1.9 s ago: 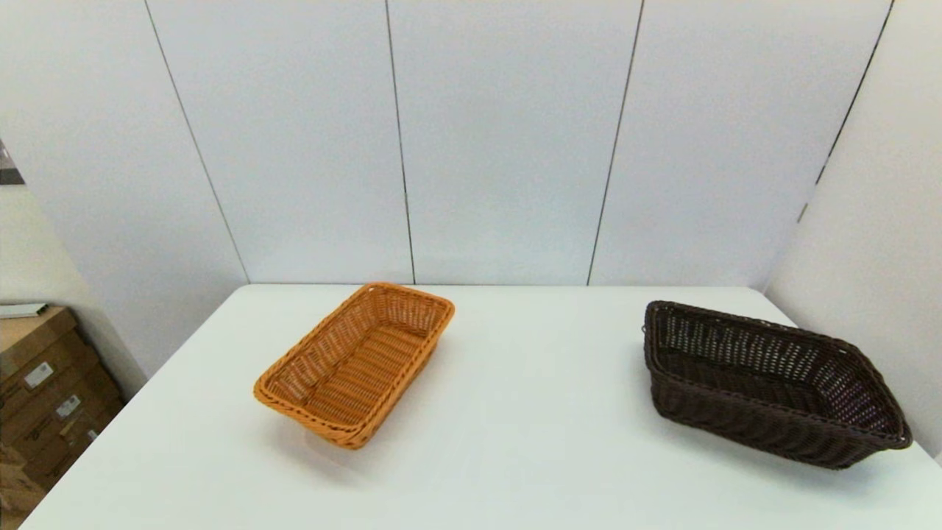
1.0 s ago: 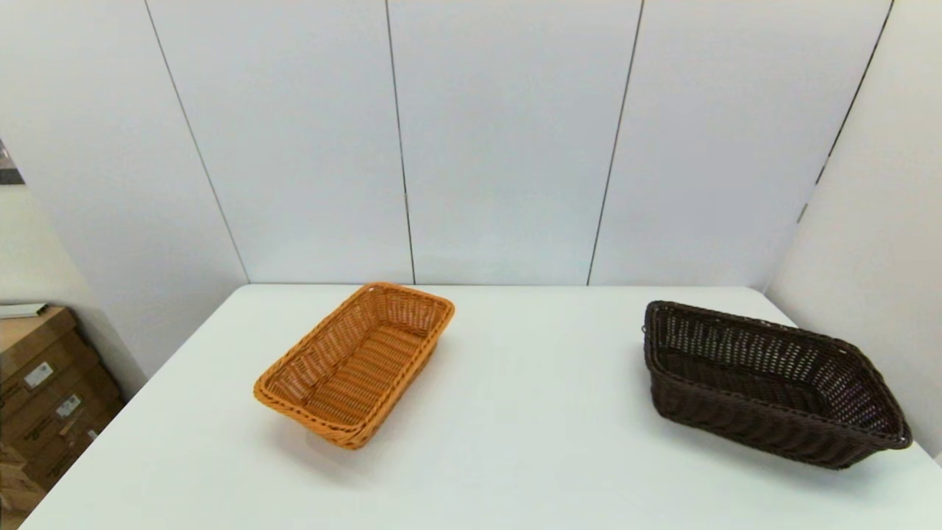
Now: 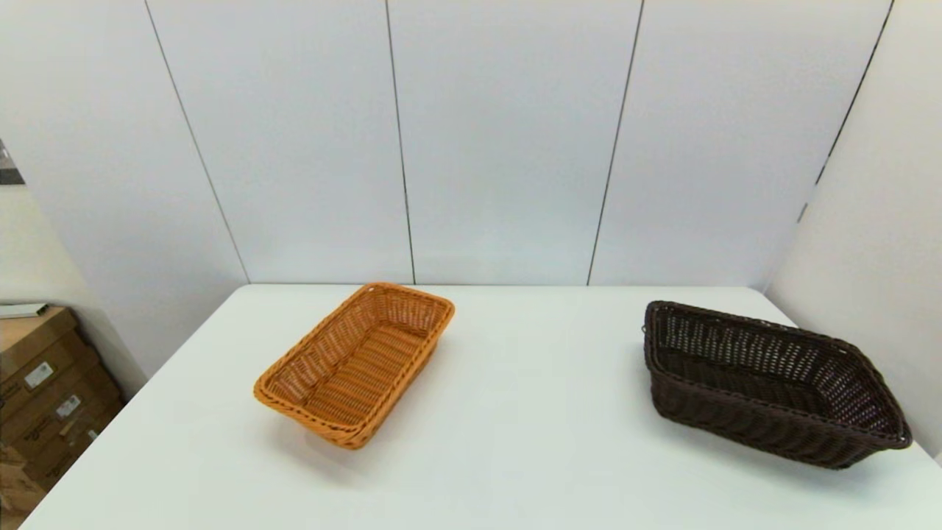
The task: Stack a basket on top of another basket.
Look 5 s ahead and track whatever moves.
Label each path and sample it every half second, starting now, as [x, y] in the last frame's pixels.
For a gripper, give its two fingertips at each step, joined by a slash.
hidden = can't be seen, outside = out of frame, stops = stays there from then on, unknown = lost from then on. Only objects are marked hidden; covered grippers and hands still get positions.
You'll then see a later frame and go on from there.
orange wicker basket: [358, 365] [358, 365] [358, 365] [358, 365] [358, 365] [358, 365] [358, 365] [367, 367] [387, 374] [426, 389] [465, 403]
robot's left gripper: outside [105, 426]/[208, 375] [220, 426]/[300, 366] [258, 435]/[329, 384] [273, 450]/[339, 402] [282, 451]/[344, 402] [294, 448]/[332, 419] [308, 440]/[320, 431] [317, 421]/[326, 414] [334, 399]/[343, 394] [370, 407]/[379, 405]

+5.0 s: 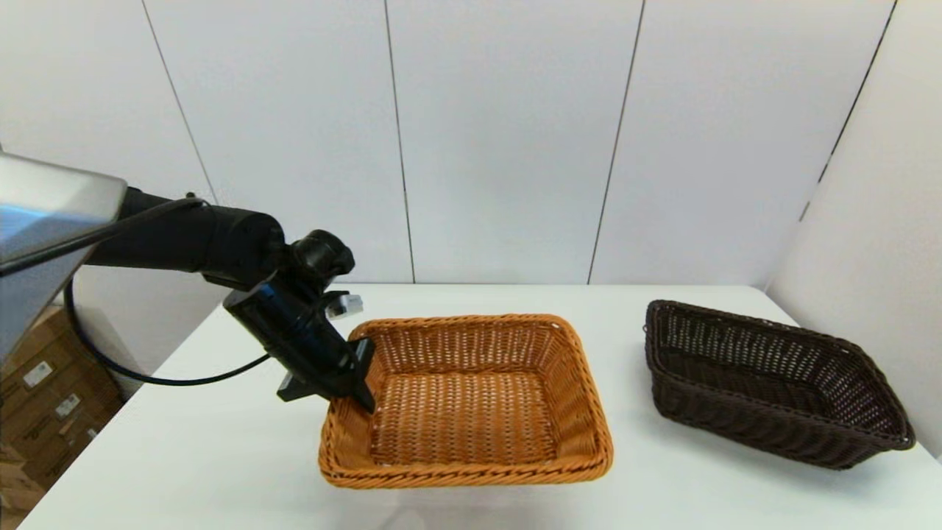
orange wicker basket: [465, 403] [483, 391] [495, 399] [503, 410] [507, 414] [511, 418] [516, 426] stops
robot's left gripper: [370, 407]/[379, 405] [386, 401]/[395, 397] [401, 408]/[410, 405] [409, 417]/[418, 414] [415, 422]/[424, 420] [418, 424]/[427, 421] [416, 424]/[431, 420] [400, 425]/[444, 414] [347, 353]/[410, 334] [95, 420]/[195, 412] outside

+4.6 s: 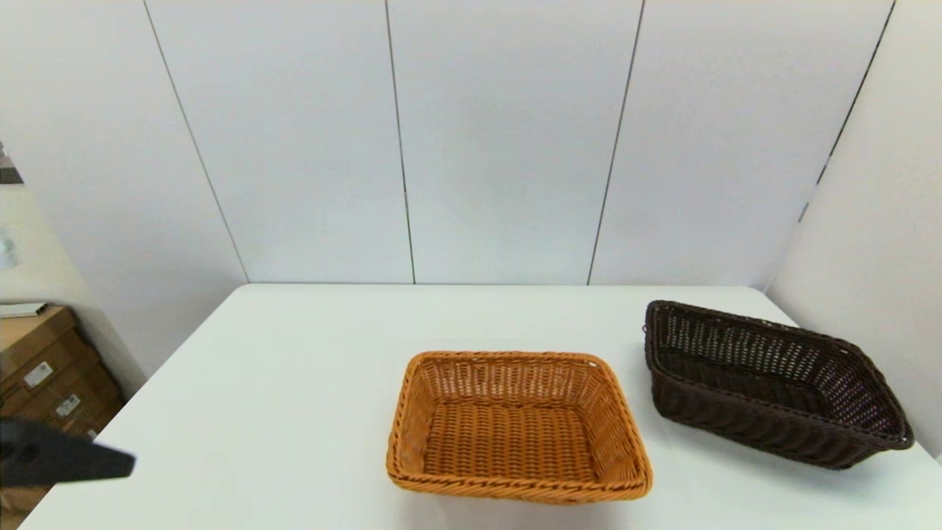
robot's left gripper: [22, 470]/[126, 468] outside outside outside outside outside outside stops

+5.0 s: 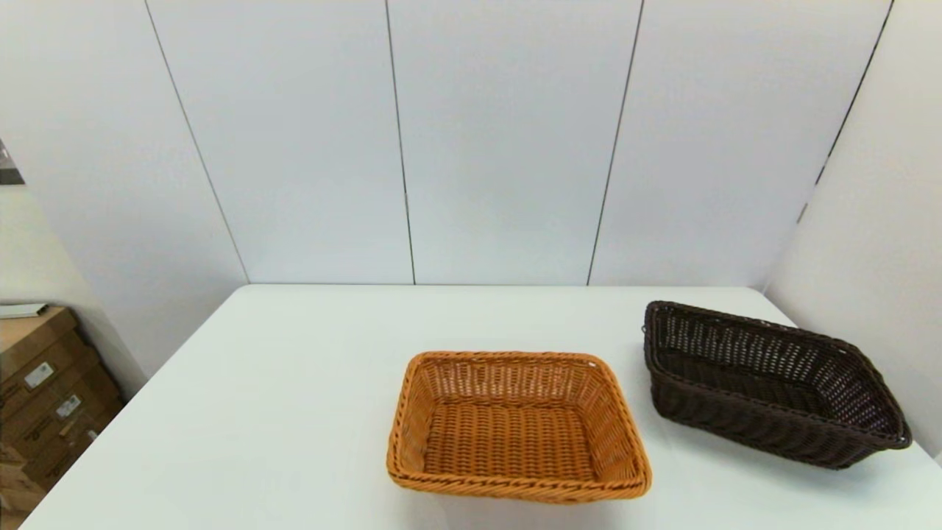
dark brown wicker basket: [771, 384] [771, 384] [771, 384] [771, 384] [771, 384] [771, 384] [771, 384] [769, 383] [763, 375] [769, 356] [772, 328]
robot's right gripper: outside outside [860, 399]/outside [837, 368]/[928, 403] [845, 394]/[932, 426] [823, 395]/[903, 424] [812, 399]/[888, 426] [824, 408]/[864, 422] [836, 406]/[847, 410] [838, 374]/[849, 379] [856, 328]/[865, 334]

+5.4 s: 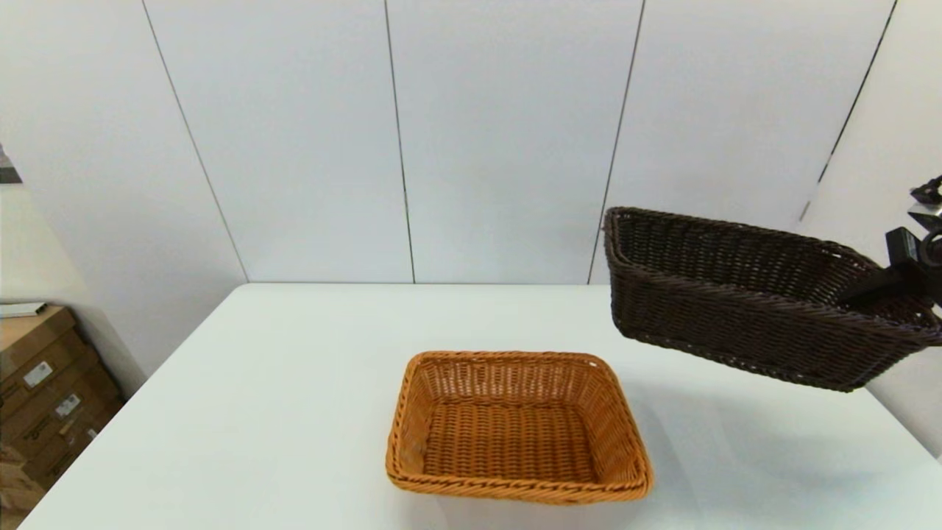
dark brown wicker basket: [764, 299] [667, 322] [570, 346] [544, 353] [532, 371] [524, 383] [522, 387] [520, 390] stops
robot's right gripper: [833, 310]/[841, 316] [731, 316]/[739, 322] [650, 333]/[658, 337] [626, 342]/[634, 346] [614, 358]/[622, 361] [607, 370]/[615, 374] [599, 372]/[607, 376] [597, 380]/[605, 384] [603, 381]/[611, 384] stops

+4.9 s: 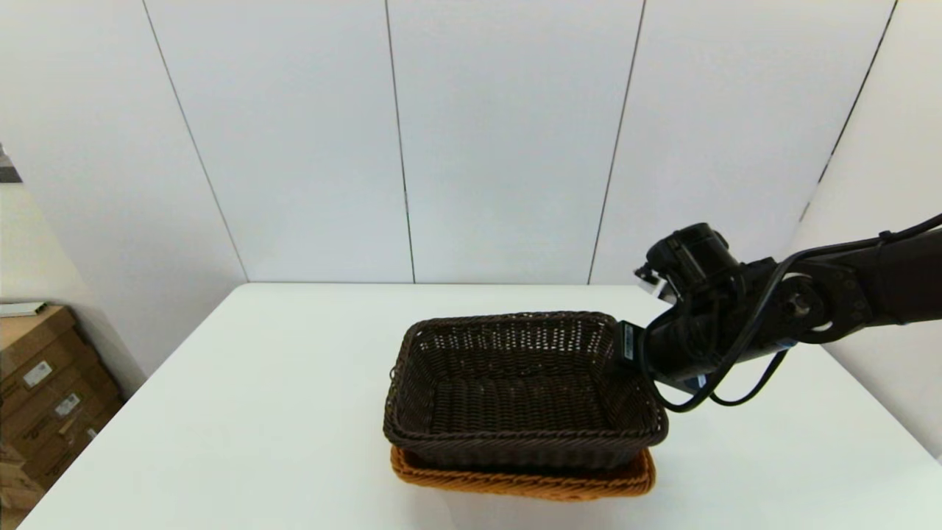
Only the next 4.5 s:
robot's right gripper: [607, 381]/[616, 384] [603, 379]/[611, 383] [595, 377]/[617, 386] [596, 354]/[640, 376] [631, 310]/[685, 340] [744, 310]/[819, 332] [917, 472]/outside outside outside/[801, 393] outside

